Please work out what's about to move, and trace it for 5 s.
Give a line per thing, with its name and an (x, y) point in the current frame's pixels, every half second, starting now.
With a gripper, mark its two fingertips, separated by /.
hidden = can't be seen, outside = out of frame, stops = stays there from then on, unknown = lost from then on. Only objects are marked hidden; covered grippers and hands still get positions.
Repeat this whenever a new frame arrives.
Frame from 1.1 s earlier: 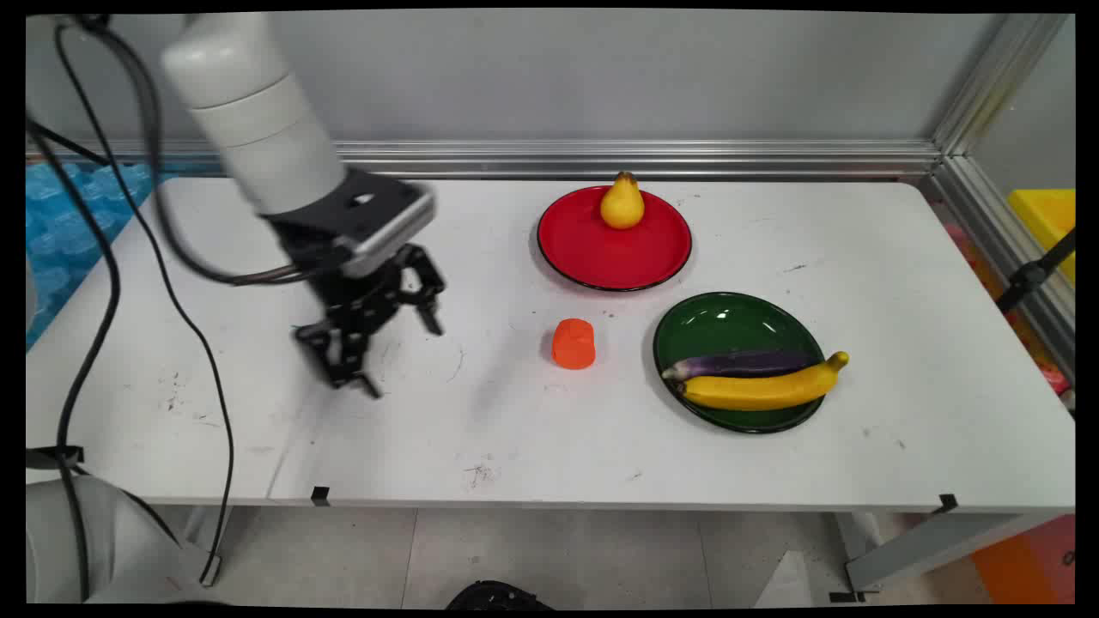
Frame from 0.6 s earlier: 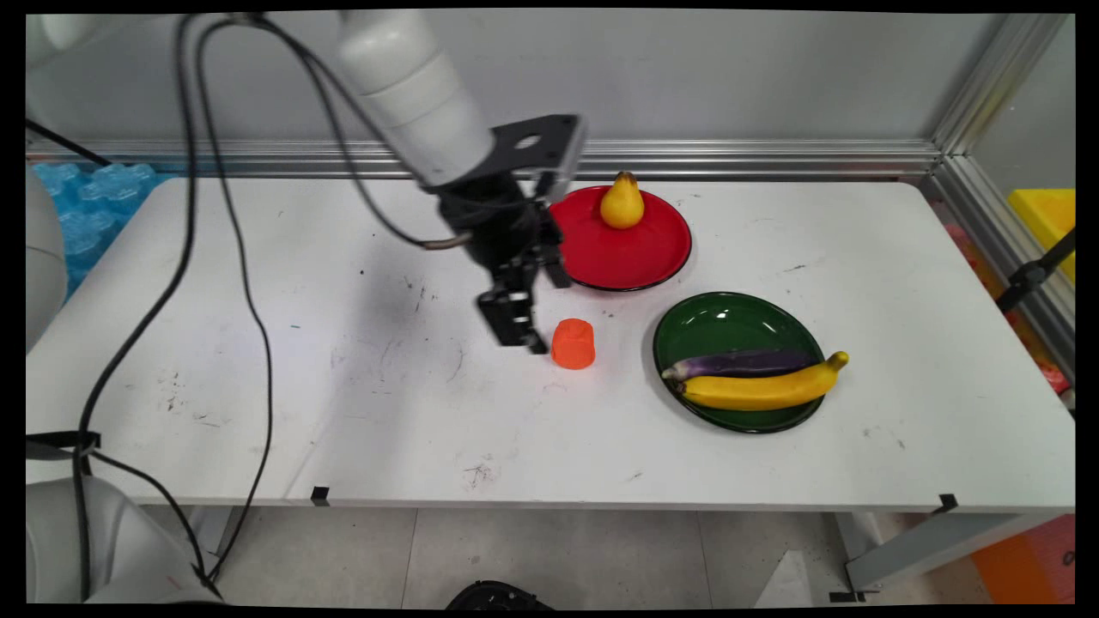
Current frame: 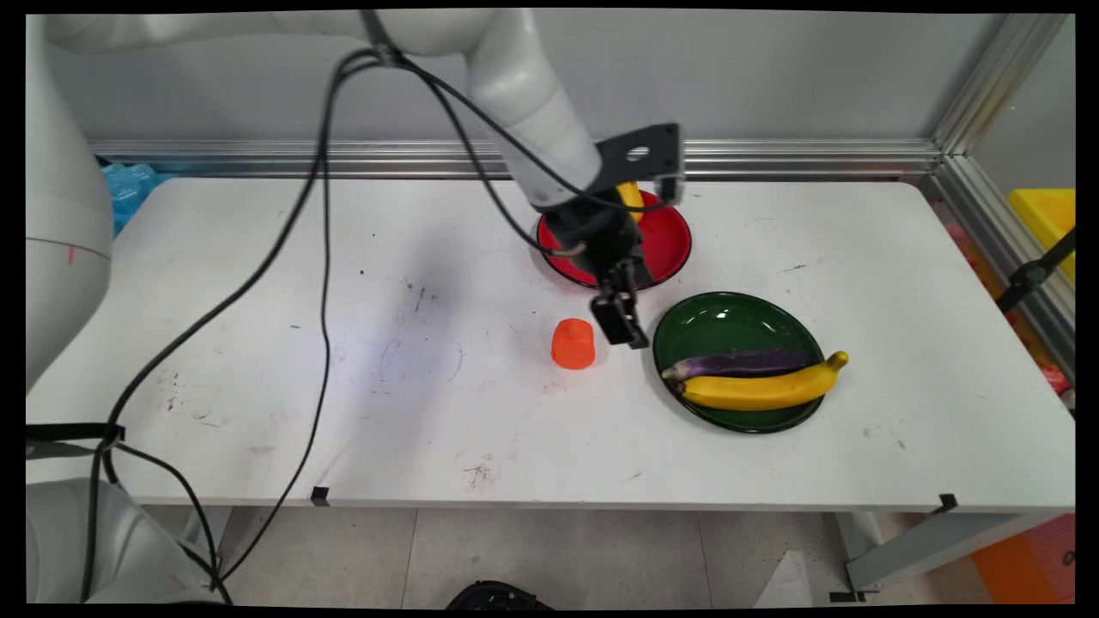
purple eggplant: (742, 366) (742, 366) (742, 366) (741, 365) (743, 361) (747, 352) (728, 331) (663, 334) (606, 380) (564, 420) (578, 431)
robot gripper: (642, 345)/(647, 287) (671, 365)/(672, 307) (686, 374)/(685, 321) (695, 376)/(693, 341) (701, 371)/(699, 347) (705, 360)/(703, 339) (687, 336)/(686, 315) (626, 336)/(629, 315) (562, 374)/(570, 355) (515, 409)/(528, 390) (535, 427)/(551, 399)

